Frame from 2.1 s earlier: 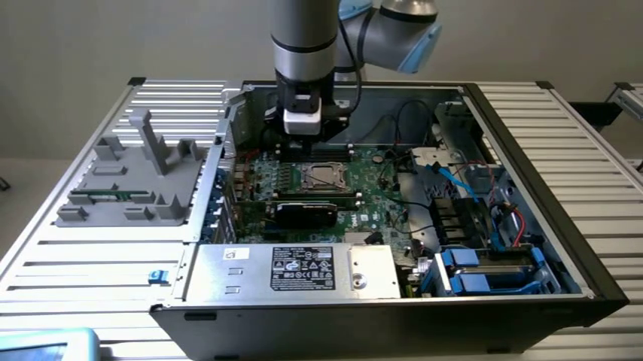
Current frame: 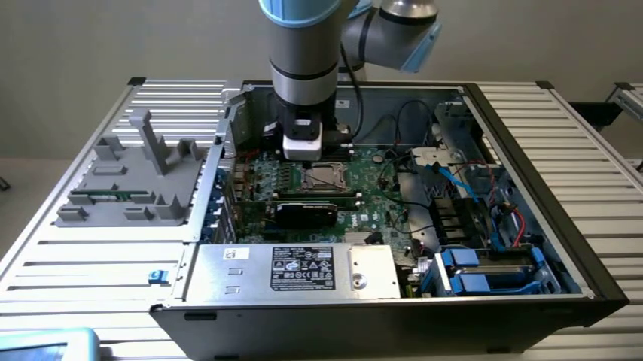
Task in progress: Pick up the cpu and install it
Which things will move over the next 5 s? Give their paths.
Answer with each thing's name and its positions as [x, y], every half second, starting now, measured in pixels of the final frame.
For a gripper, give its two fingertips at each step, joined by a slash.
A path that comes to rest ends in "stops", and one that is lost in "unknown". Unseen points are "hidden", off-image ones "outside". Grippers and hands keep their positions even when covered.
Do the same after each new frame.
gripper: [307, 165]/[308, 165] [307, 169]/[308, 169] [307, 172]/[308, 172] [306, 172]/[307, 172] [304, 173]/[305, 173] [303, 174]/[304, 174] [301, 175]/[302, 175] [300, 177]/[301, 177] [299, 179]/[300, 179] stops

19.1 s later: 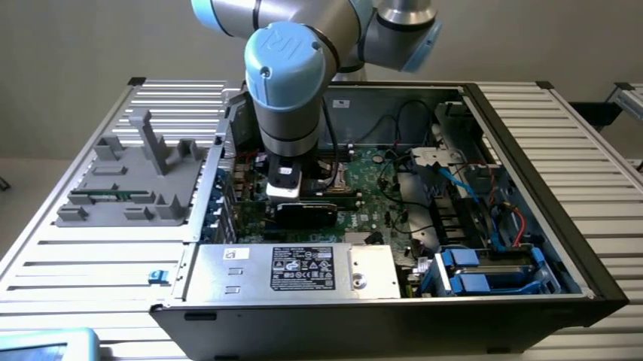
gripper: [295, 187]/[295, 187] [295, 186]/[295, 187] [295, 186]/[295, 187] [294, 187]/[295, 187] [294, 187]/[295, 187] [294, 188]/[295, 188] [294, 187]/[295, 187] [294, 181]/[295, 181] [294, 172]/[295, 172] [296, 163]/[297, 163] [299, 153]/[300, 153]

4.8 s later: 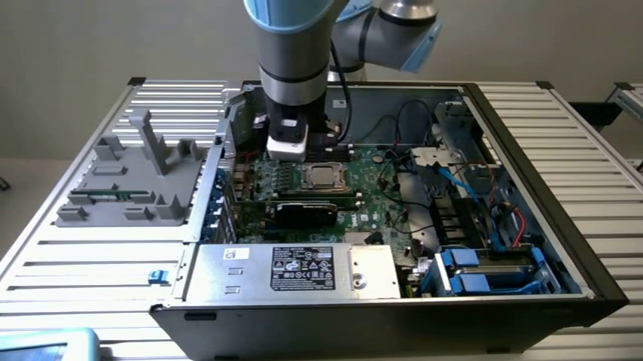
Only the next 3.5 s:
gripper: [298, 157]/[299, 157] [301, 149]/[302, 149] [301, 151]/[302, 152] [300, 156]/[301, 156] [300, 157]/[301, 157] [301, 153]/[302, 153] [306, 151]/[307, 151] [311, 152]/[311, 152]

